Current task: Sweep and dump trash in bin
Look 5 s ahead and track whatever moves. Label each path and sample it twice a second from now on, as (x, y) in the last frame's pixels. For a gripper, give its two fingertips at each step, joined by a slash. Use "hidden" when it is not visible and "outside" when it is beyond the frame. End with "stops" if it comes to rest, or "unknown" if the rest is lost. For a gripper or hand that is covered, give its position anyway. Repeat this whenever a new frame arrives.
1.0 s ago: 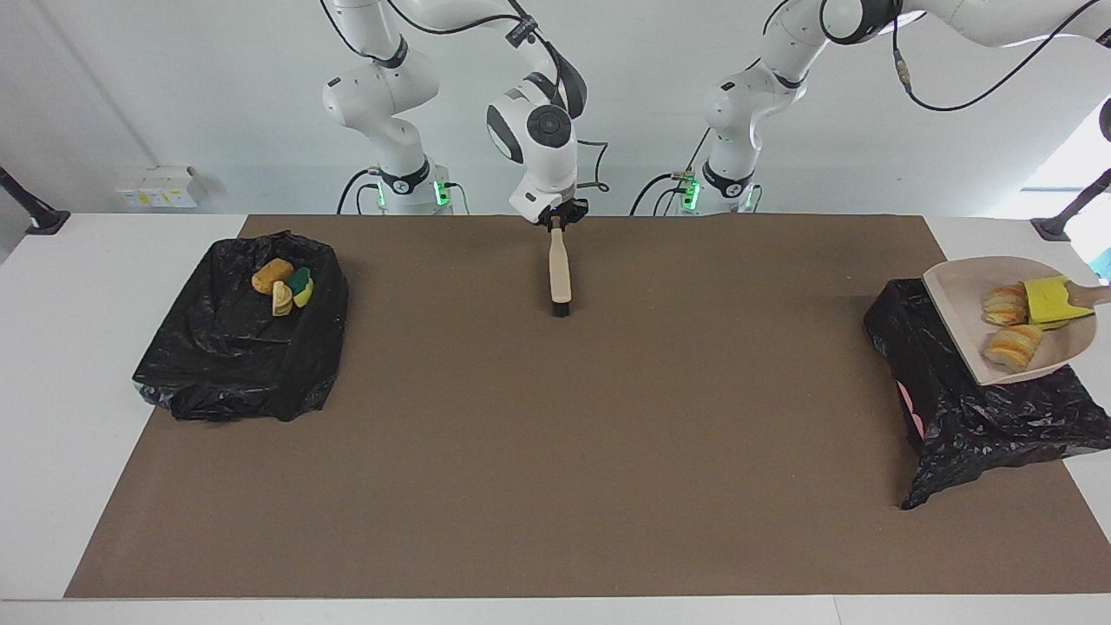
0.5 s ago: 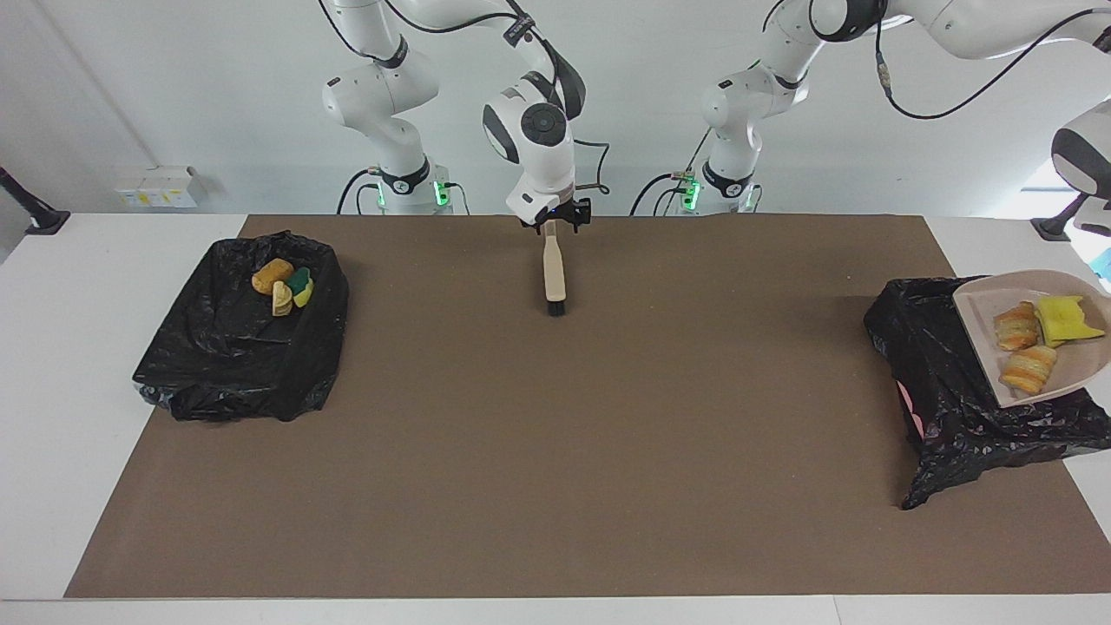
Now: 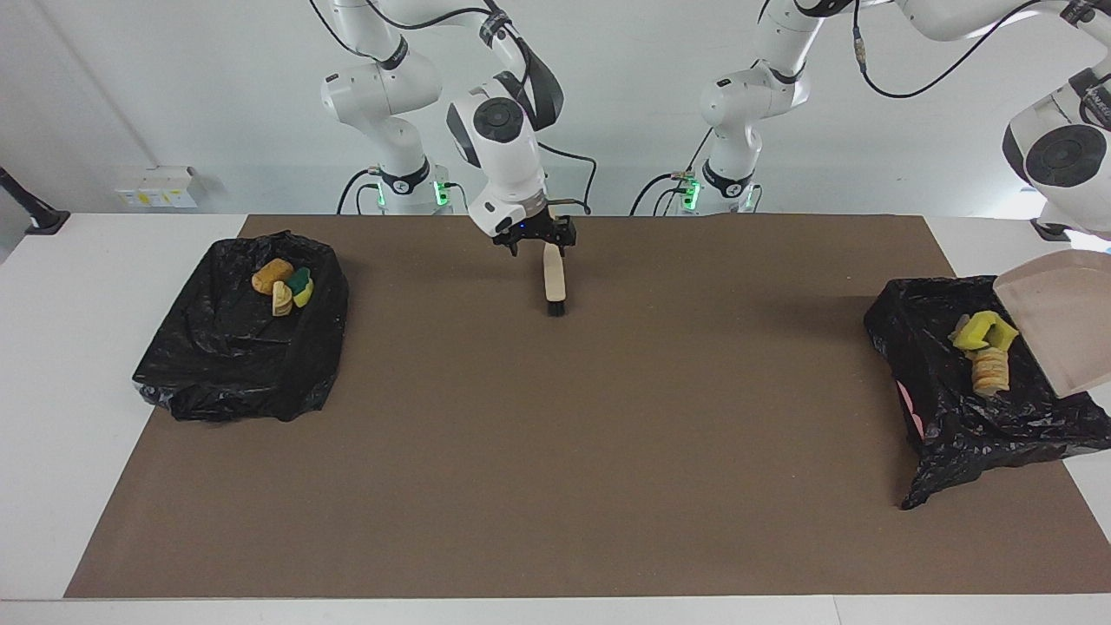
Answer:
beige dustpan: (1071, 318) (1074, 301) (971, 332) (864, 362) (762, 388) (661, 413) (613, 411) (606, 414) (591, 424) (583, 430) (583, 431)
golden croissant: (989, 370) (951, 365) hidden (956, 366) stops
yellow sponge piece: (976, 330) (944, 328) hidden (944, 328) stops
yellow sponge piece: (1002, 333) (1021, 345) hidden (1021, 345) stops
robot's left gripper: outside outside (1060, 264)/(1077, 276) (923, 293)/(940, 305) (790, 320)/(807, 327) (671, 334)/(687, 338) (610, 331)/(627, 333) (580, 343)/(596, 343) (575, 351)/(591, 351) (570, 360)/(594, 360) (603, 359)/(654, 355)
robot's right gripper: (517, 253)/(560, 254) (443, 267)/(490, 275) (368, 260)/(420, 270) (311, 234)/(366, 245) (213, 182)/(268, 196) (174, 172)/(230, 183) (189, 172)/(245, 182) (196, 175)/(253, 183) (206, 184)/(265, 190) (212, 191)/(273, 196) (216, 188)/(278, 193)

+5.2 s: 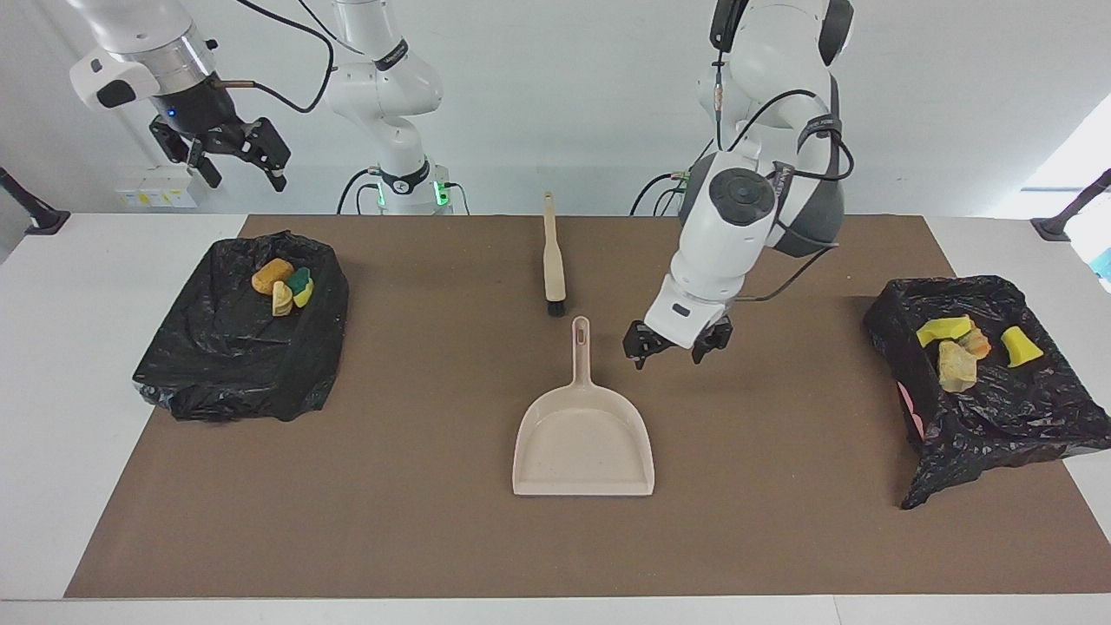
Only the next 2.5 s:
robot's left gripper: (648, 365)/(701, 360) (770, 339)/(828, 343) (843, 296)/(903, 303) (874, 277)/(934, 282) (872, 246)/(932, 250) (872, 246)/(931, 250)
robot's right gripper: (220, 183)/(280, 187) (228, 186)/(289, 187) (232, 188)/(296, 191) stops

